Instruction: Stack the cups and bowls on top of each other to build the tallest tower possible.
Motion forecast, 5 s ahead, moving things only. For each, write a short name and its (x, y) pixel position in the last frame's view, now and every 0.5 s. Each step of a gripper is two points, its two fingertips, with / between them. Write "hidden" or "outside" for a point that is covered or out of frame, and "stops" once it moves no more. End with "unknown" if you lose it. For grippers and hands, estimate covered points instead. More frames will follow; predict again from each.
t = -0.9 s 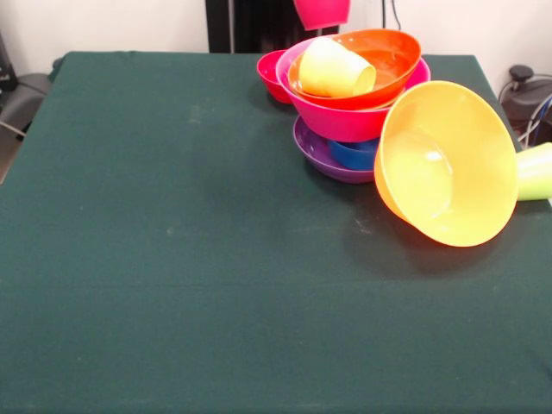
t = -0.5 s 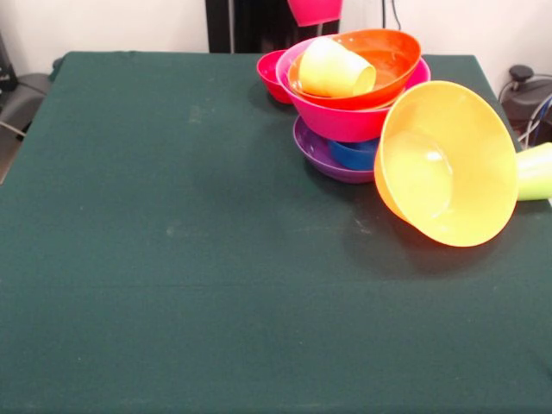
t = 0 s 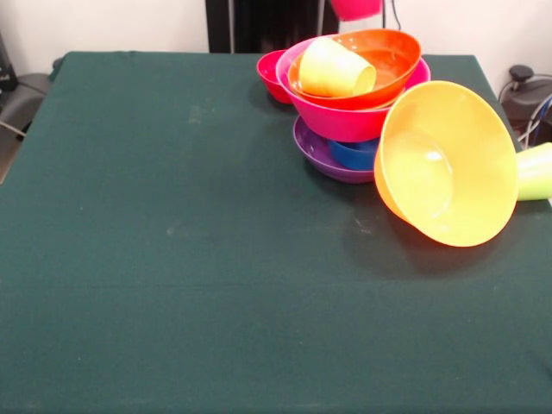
pink cup: (355, 0) (391, 2) (409, 6) (392, 11) (385, 13) (381, 21) (379, 27) (377, 37) (376, 51) stops
gripper: outside outside outside (421, 4)/(421, 4) (417, 5)/(417, 5) (413, 18)/(413, 18) (408, 29)/(408, 29) (408, 29)/(408, 29) (427, 29)/(393, 26) (429, 25)/(395, 22) (422, 23)/(389, 19)

